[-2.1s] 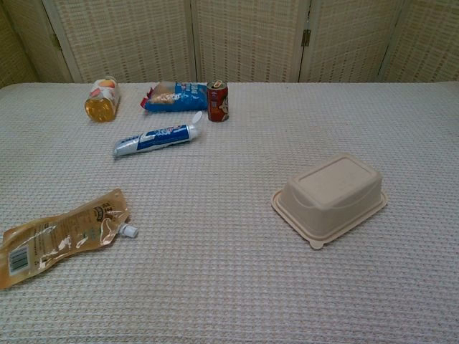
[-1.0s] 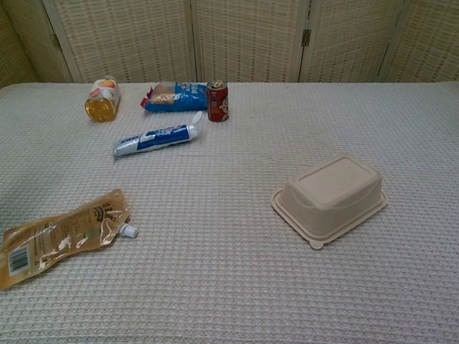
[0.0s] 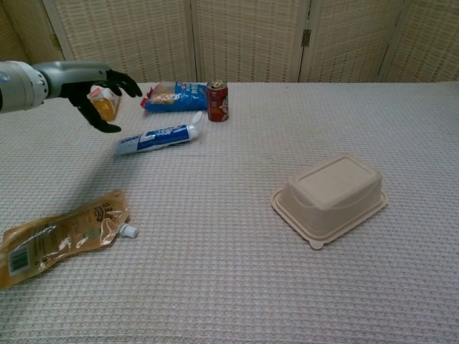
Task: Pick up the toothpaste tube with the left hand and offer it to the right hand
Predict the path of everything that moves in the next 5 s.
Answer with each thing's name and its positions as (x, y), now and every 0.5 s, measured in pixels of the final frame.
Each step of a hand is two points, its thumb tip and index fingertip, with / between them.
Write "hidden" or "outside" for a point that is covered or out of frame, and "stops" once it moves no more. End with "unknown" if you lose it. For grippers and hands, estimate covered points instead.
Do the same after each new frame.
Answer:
blue and white toothpaste tube: (158, 138) (158, 138) (158, 138) (167, 150) (169, 152) (169, 152) (165, 154) (157, 157) (145, 151) (138, 138) (159, 128)
left robot hand: (120, 130)/(141, 95) (136, 134)/(153, 113) (141, 150)/(157, 130) (157, 152)/(173, 139) (163, 152)/(180, 134) (163, 162)/(180, 140) (162, 165)/(175, 148) (159, 165)/(167, 150) (153, 157)/(158, 141) (148, 143)/(154, 124) (169, 134)/(175, 111)

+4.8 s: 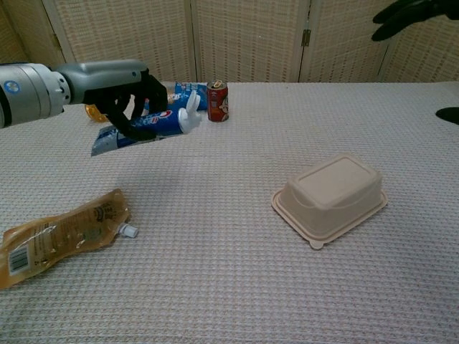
blue and white toothpaste tube: (146, 130) (179, 125) (194, 133) (191, 134) (196, 133) (208, 119) (231, 107) (238, 100) (241, 95) (235, 98) (183, 130)
left robot hand: (156, 135)/(162, 113) (188, 133)/(195, 108) (202, 141)/(208, 116) (198, 143)/(204, 118) (202, 140)/(208, 114) (213, 127)/(216, 96) (237, 117)/(236, 77) (246, 108)/(242, 66) (248, 106)/(244, 62) (243, 108)/(239, 65) (193, 136)/(193, 105)
right robot hand: (437, 113)/(373, 39) (318, 120)/(267, 74) (280, 130)/(235, 92) (291, 139)/(252, 105) (303, 145)/(265, 113) (297, 100)/(272, 18) (224, 34)/(245, 2) (177, 21)/(201, 0) (168, 1)/(194, 0) (179, 0)/(204, 0) (261, 0)/(283, 0)

